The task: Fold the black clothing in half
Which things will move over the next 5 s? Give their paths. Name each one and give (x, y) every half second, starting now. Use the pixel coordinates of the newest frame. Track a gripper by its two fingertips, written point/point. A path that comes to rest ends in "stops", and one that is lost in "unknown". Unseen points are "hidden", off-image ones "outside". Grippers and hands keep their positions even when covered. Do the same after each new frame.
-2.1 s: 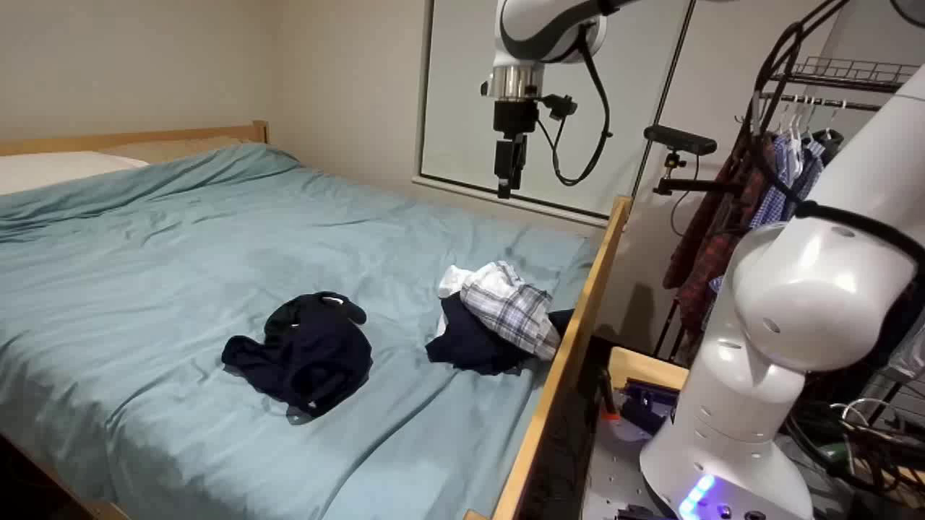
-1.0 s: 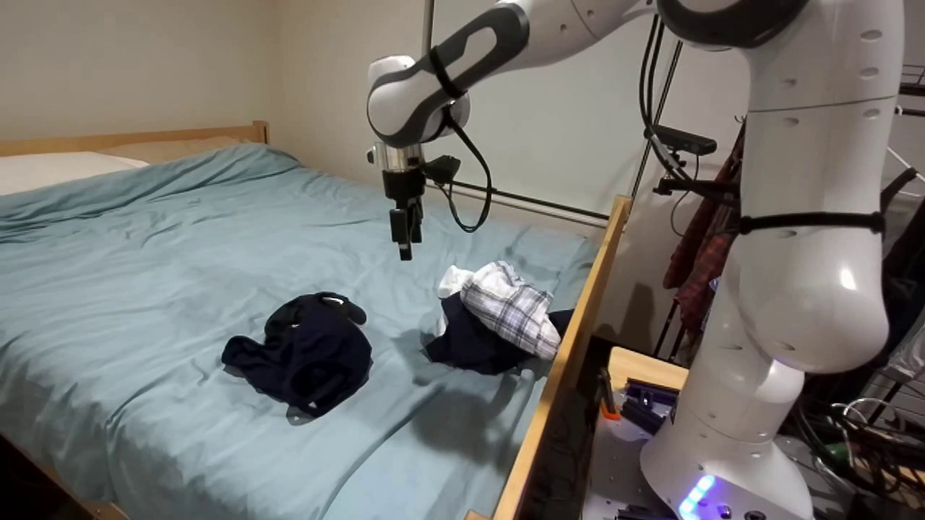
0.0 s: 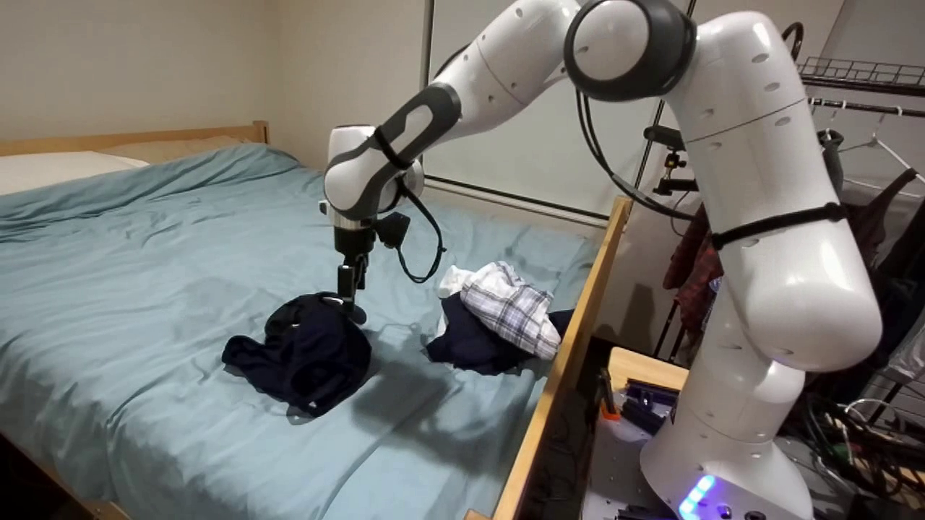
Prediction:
black clothing: (302, 358) (302, 359) (303, 359) (306, 354) (309, 343) (313, 332) (343, 311) (387, 296) (406, 298) (381, 296) (329, 280)
black sleep mask: (321, 312) (321, 312) (321, 313) (319, 312) (315, 308) (311, 303) (335, 285) (376, 275) (399, 286) stops
gripper: (361, 288)/(351, 308) (313, 317)/(293, 330) (327, 344)/(308, 353) (335, 342)/(321, 356) (327, 343)/(321, 350) (327, 314)/(324, 317) (357, 282)/(352, 284) (402, 268)/(396, 270) (441, 254)/(435, 256) (385, 286)/(378, 289) (343, 290)/(336, 294)

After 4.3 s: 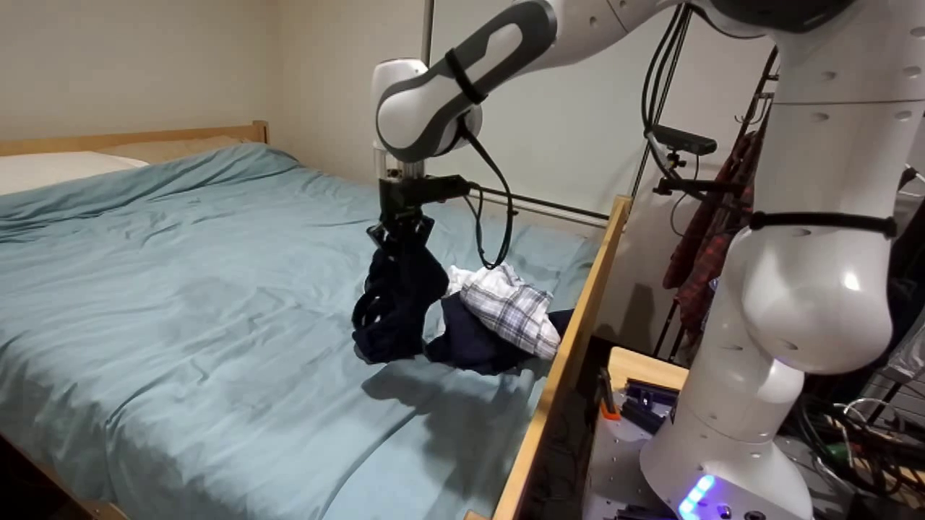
black clothing: (399, 302) (346, 285) (294, 269) (237, 254) (174, 261) (162, 309) (250, 324) (252, 324) (254, 324) (256, 324) (252, 336)
gripper: (406, 269)/(400, 271) (354, 297)/(347, 301) (313, 248)/(308, 253) (251, 188)/(248, 193) (174, 189)/(173, 195) (201, 246)/(198, 251) (301, 280)/(297, 283) (326, 257)/(322, 260) (282, 271)/(278, 274) (255, 304)/(252, 309) (245, 309)/(254, 322)

